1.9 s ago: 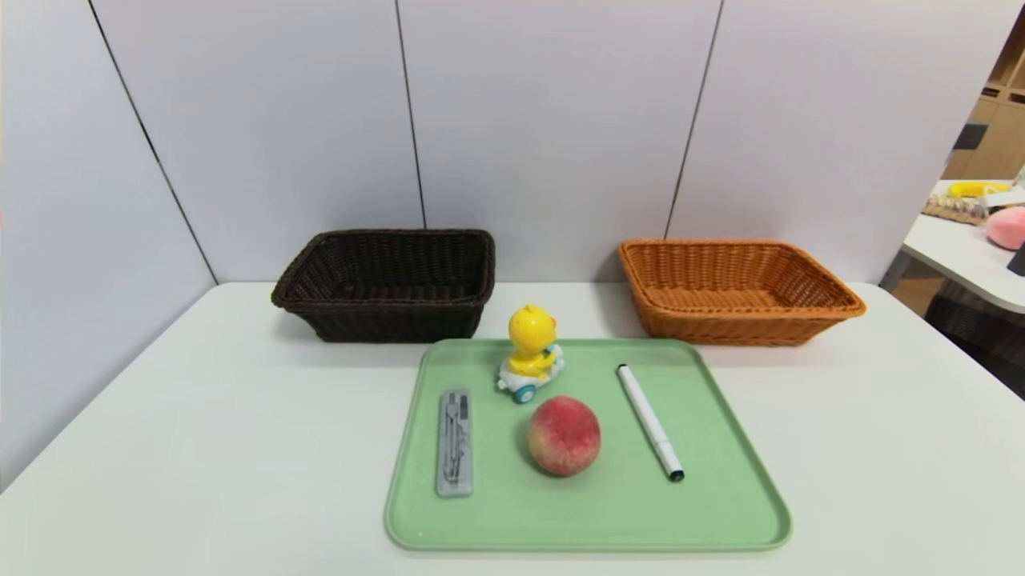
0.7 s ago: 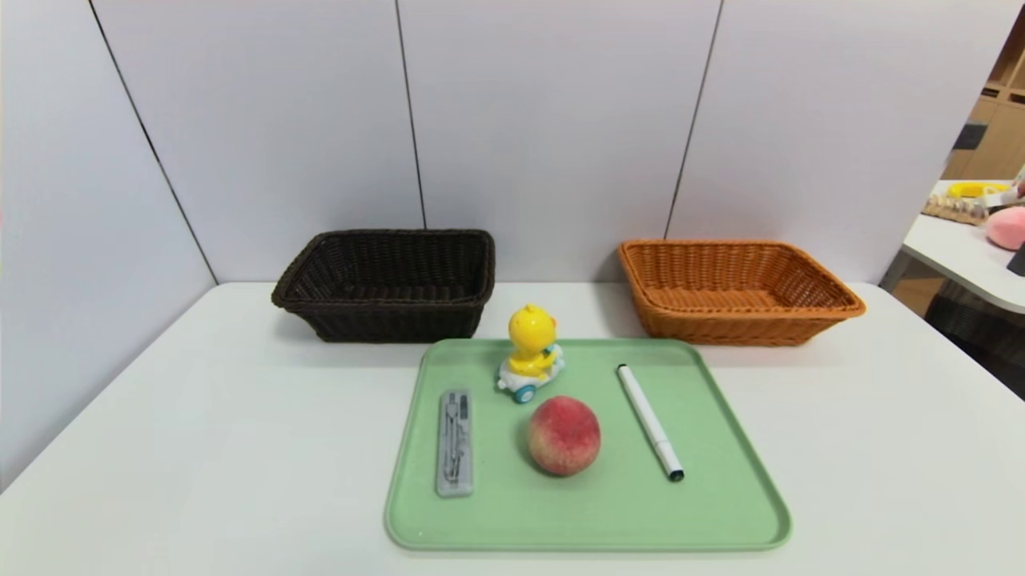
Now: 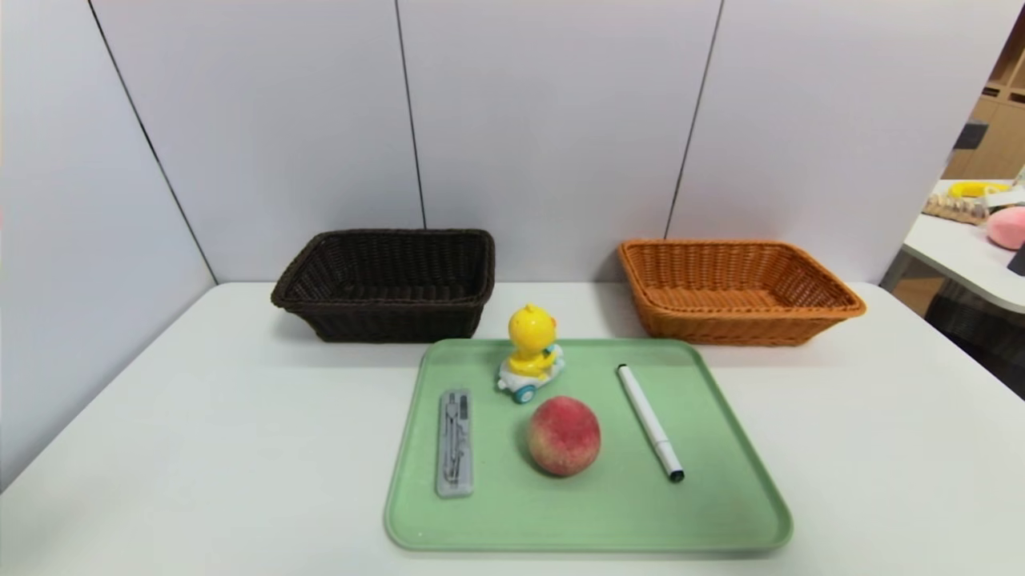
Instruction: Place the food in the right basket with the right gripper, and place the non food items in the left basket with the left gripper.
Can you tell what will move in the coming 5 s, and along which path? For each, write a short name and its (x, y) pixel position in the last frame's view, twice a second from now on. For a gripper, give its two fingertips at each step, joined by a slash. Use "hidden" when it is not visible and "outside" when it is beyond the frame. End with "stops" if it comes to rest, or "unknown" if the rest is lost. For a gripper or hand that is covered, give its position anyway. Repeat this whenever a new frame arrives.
red peach: (564, 437) (564, 437) (564, 437) (564, 437) (564, 437) (564, 437) (564, 437) (564, 437) (587, 403) (612, 367) (637, 331)
robot's left gripper: outside (88, 242)/(199, 260) (159, 259)/(259, 279) (185, 282)/(281, 306) (189, 299)/(284, 321) (188, 300)/(283, 322) (188, 299)/(282, 322) (191, 299)/(285, 322) (189, 299)/(283, 322) (182, 298)/(276, 321) (170, 301)/(267, 319)
robot's right gripper: outside (741, 206)/(839, 187) (605, 373)/(704, 341) (566, 404)/(664, 387) (539, 414)/(631, 397) (528, 433)/(617, 416) (525, 433)/(610, 418) (519, 428)/(603, 413) (537, 424)/(593, 415) (527, 395)/(585, 388) (611, 299)/(674, 309)

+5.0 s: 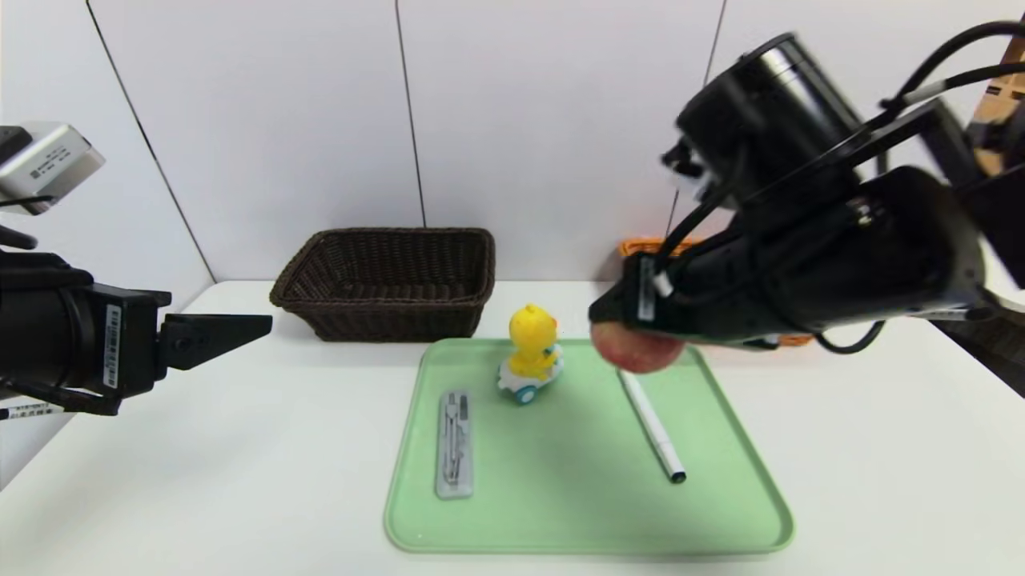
red peach: (637, 331) (681, 299) (726, 266) (760, 243) (756, 257) (751, 270) (745, 279) stops
robot's left gripper: (170, 301)/(267, 319) (181, 301)/(277, 320) (217, 283)/(309, 296) (223, 287)/(315, 301) (232, 289)/(323, 303) (241, 291)/(330, 305) (235, 284)/(328, 297) (220, 253)/(318, 269) (263, 254)/(349, 266) (314, 281)/(396, 303) (385, 335)/(459, 374)
robot's right gripper: (611, 299)/(674, 309) (756, 182)/(811, 212) (744, 195)/(790, 221) (747, 228)/(788, 252) (741, 253)/(781, 275) (741, 253)/(783, 276) (737, 251)/(790, 279) (745, 246)/(807, 273) (744, 197)/(812, 222) (783, 120)/(874, 130) (865, 65)/(974, 79)

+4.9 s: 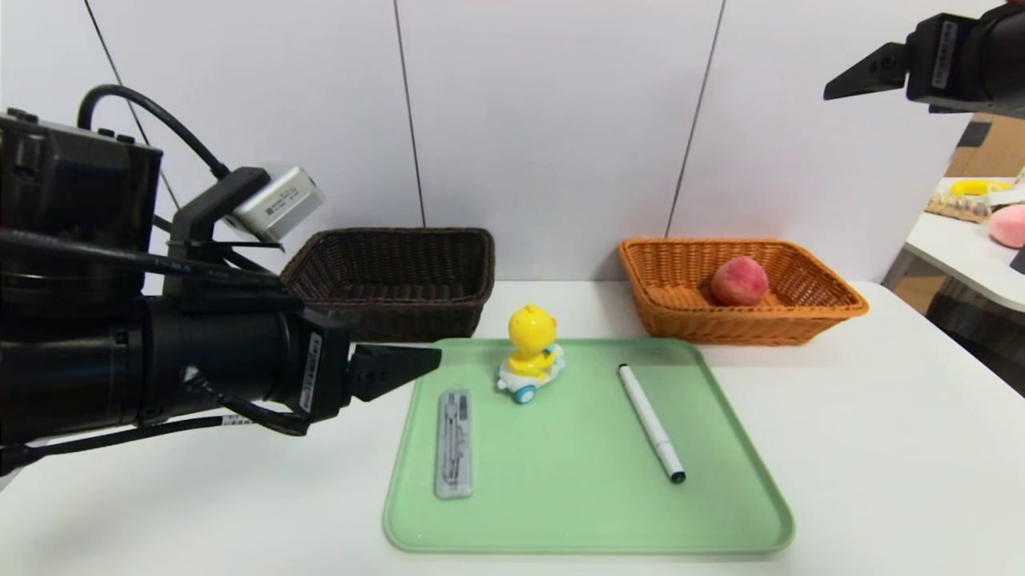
robot's left gripper: (360, 320)/(439, 354) (436, 334)/(503, 380) (468, 349)/(531, 392) (480, 356)/(540, 397) (492, 356)/(550, 394) (494, 352)/(550, 387) (501, 347)/(557, 380) (506, 341)/(562, 369) (506, 346)/(562, 373) stops
robot's right gripper: (841, 87)/(946, 98) (910, 65)/outside (943, 197)/outside (982, 197)/outside (1012, 250)/outside (1006, 293)/outside (1012, 295)/outside (1009, 294)/outside (1006, 295)/outside (1002, 301)/outside (999, 304)/outside

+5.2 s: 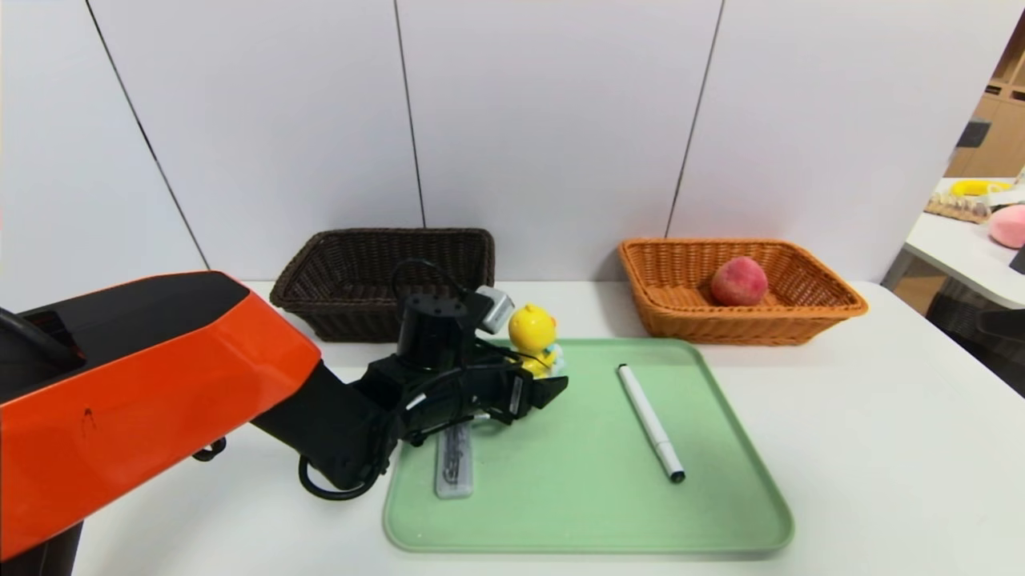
yellow duck toy: (530, 355) (530, 355) (530, 355) (530, 355) (534, 347) (539, 347) (548, 335) (551, 283) (504, 167) (399, 162) (383, 198)
robot's left gripper: (511, 353)/(566, 378) (517, 352)/(573, 378) (519, 353)/(575, 379) (524, 351)/(574, 375) (535, 354)/(564, 367) (541, 347)/(566, 358) (553, 335)/(577, 346) (561, 300)/(588, 311) (500, 158)/(532, 161) (399, 182)/(425, 183) (380, 235)/(403, 237)
robot's right gripper: (996, 308)/outside (995, 311)/outside (994, 315)/outside (992, 317)/outside (990, 320)/outside (981, 329)/outside (977, 341)/outside (982, 344)/outside (986, 342)/outside (993, 341)/outside (1002, 341)/outside

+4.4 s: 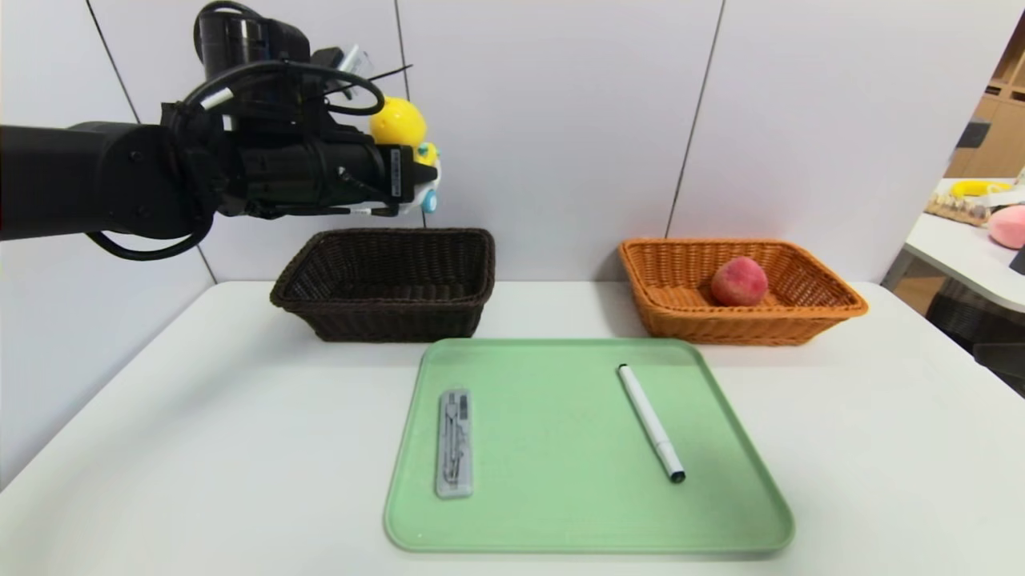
yellow duck toy: (402, 155) (386, 191) (370, 227) (358, 254) (356, 261) (360, 267) (362, 269) (362, 269) (362, 269) hidden hidden
robot's left gripper: (408, 171)/(435, 172) (385, 231)/(408, 232) (369, 252)/(392, 253) (357, 263)/(379, 265) (355, 274)/(377, 275) (347, 273)/(384, 275) (333, 236)/(384, 239) (313, 198)/(385, 206) (296, 294)/(398, 299) (353, 349)/(454, 351) (395, 385)/(491, 395)
robot's right gripper: (991, 341)/outside (1000, 341)/outside (1006, 336)/outside (1020, 336)/outside (1020, 337)/outside (1015, 337)/outside (1016, 338)/outside (1016, 340)/outside (1021, 354)/outside outside outside

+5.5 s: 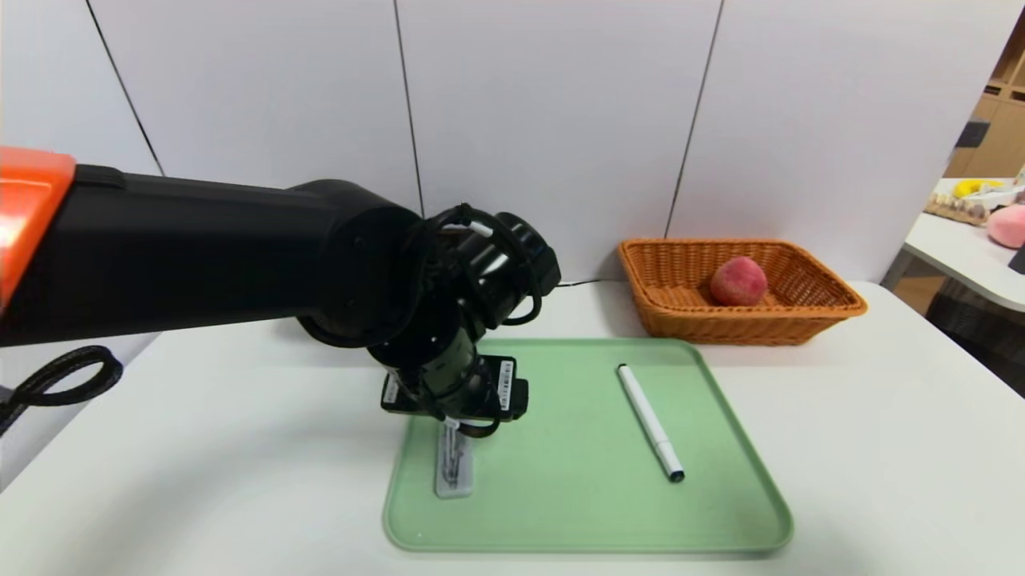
robot's left gripper: (422, 401)/(511, 409) (424, 408)/(510, 409) (423, 415)/(507, 412) (426, 416)/(509, 413) (428, 419)/(508, 415) (423, 425)/(504, 422) (422, 427)/(502, 424) (421, 427)/(502, 425) (417, 427)/(498, 428) (415, 426)/(496, 428) (433, 425)/(481, 426)

